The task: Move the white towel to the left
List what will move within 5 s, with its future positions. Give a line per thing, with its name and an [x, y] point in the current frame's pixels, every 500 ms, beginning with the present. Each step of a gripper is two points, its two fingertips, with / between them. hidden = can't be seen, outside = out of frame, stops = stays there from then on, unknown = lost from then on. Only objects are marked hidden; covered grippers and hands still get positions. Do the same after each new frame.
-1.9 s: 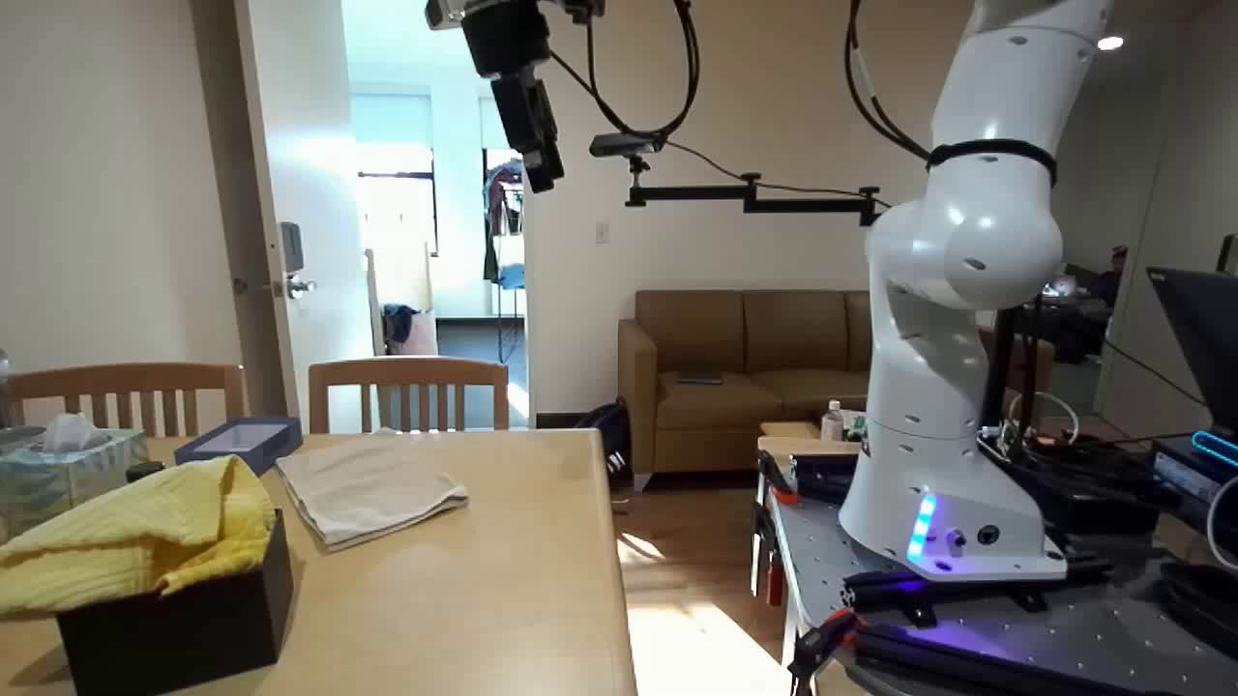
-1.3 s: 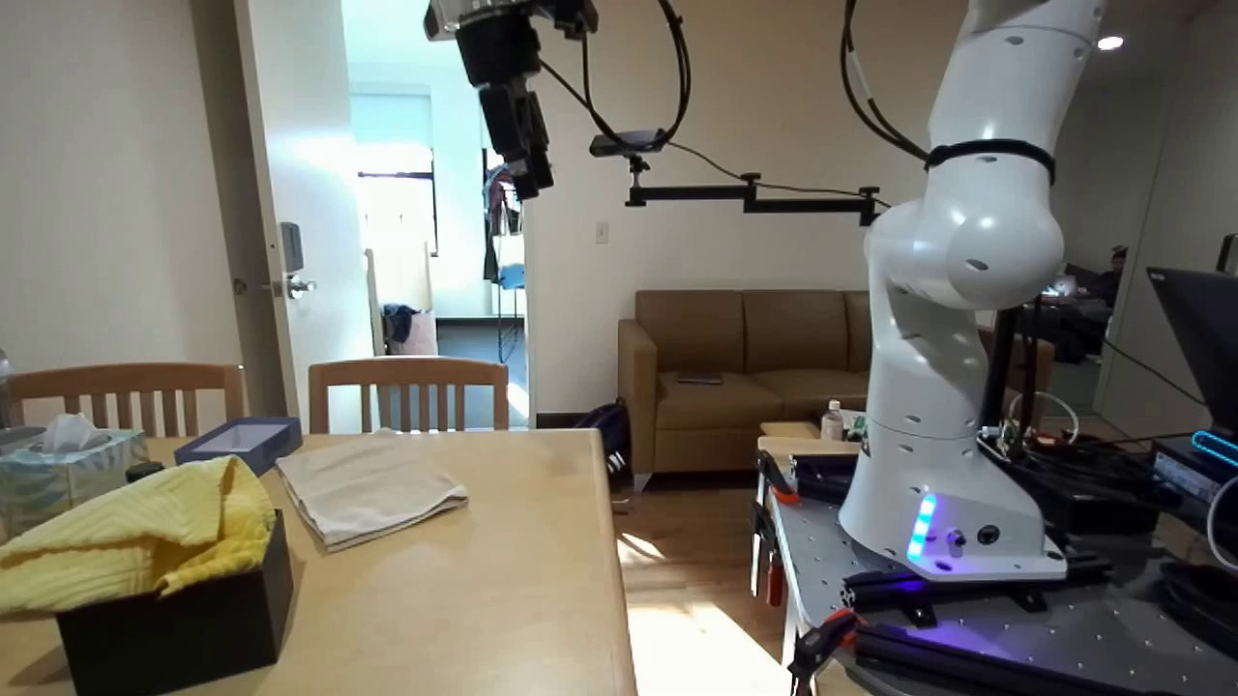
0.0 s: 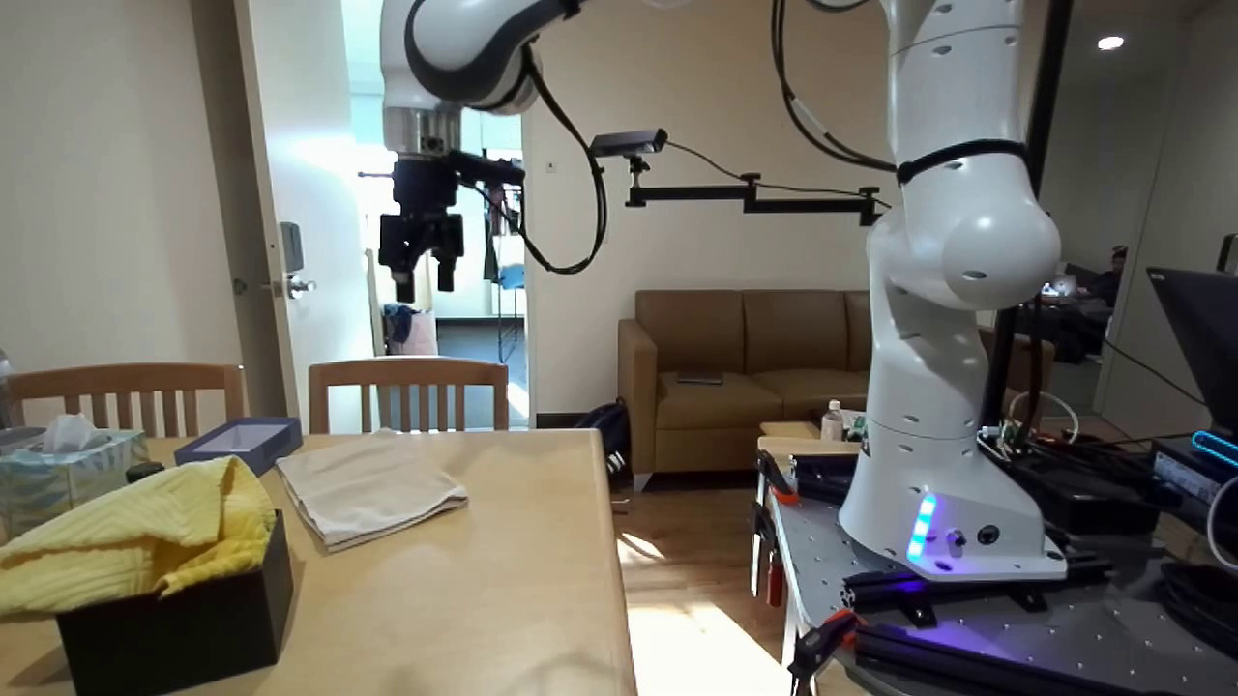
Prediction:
gripper: [445, 292]/[407, 303] [419, 350]/[376, 363] [392, 345]/[339, 349] [370, 338]/[319, 341] [345, 351]/[297, 350] [346, 379]/[298, 379] [357, 366]/[312, 376] [372, 374]/[330, 391] [382, 423]/[342, 444] [396, 450]/[358, 472] [397, 474]/[360, 498]

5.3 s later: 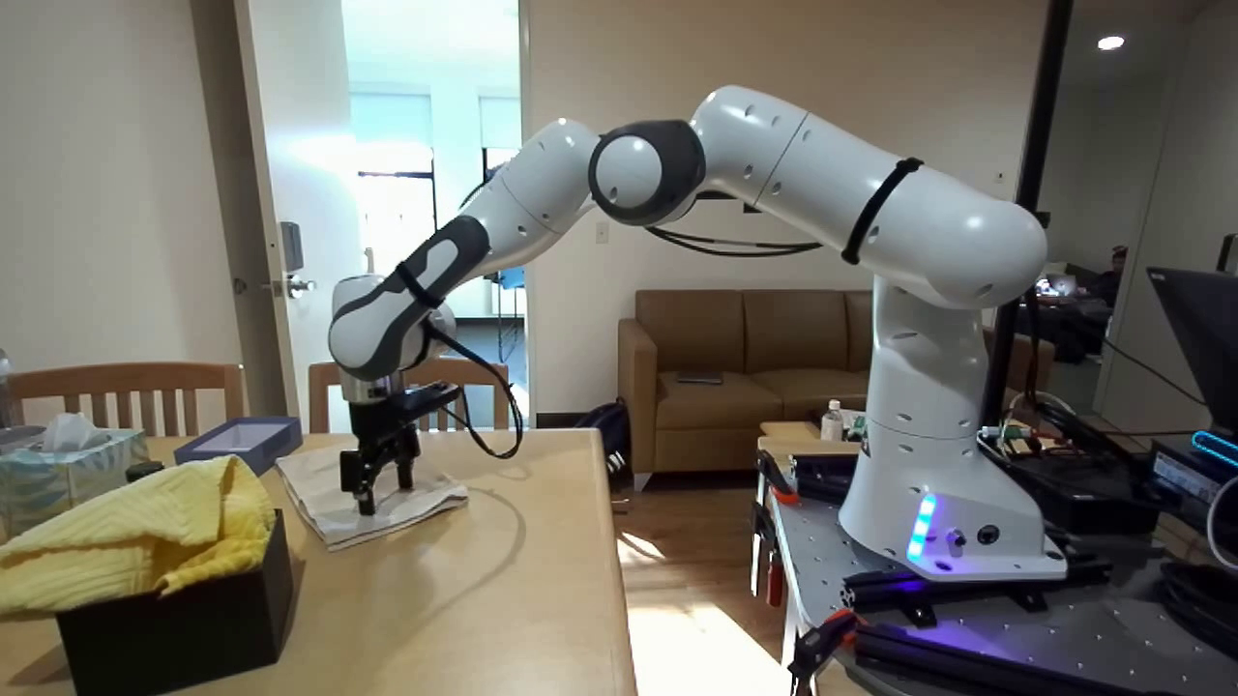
gripper: [407, 487]/[371, 512] [398, 498]/[372, 516] [383, 505]/[375, 511] [415, 520]/[407, 525] [438, 485]/[414, 503] [439, 474]/[411, 498] [433, 475]/[408, 499] [429, 478]/[404, 502] [435, 504]/[413, 529] [424, 517]/[413, 529] [438, 537]/[438, 537]

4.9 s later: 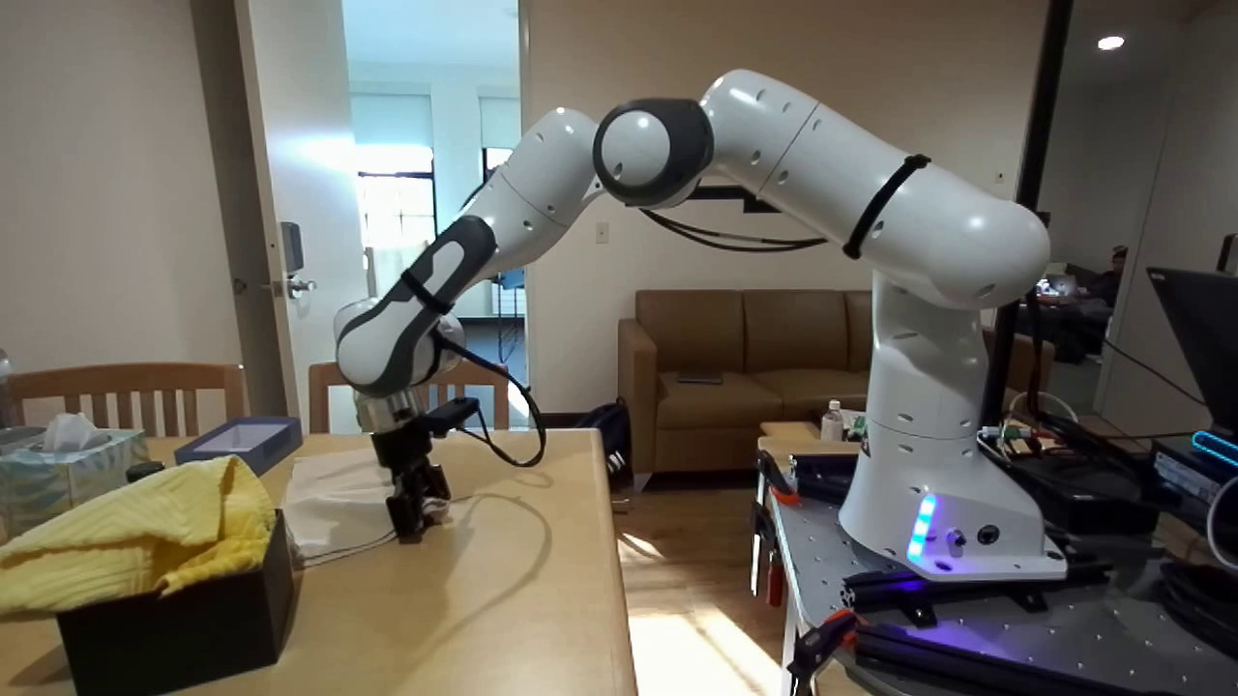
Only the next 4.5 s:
white towel: [358, 503] [378, 509] [388, 529] [394, 565] [409, 602] [414, 631] [422, 650] stops
gripper: [434, 537]/[434, 537] [471, 539]/[471, 539] [453, 560]/[453, 560] [468, 603]/[468, 603] [479, 663]/[479, 663] outside outside outside outside [604, 618]/outside

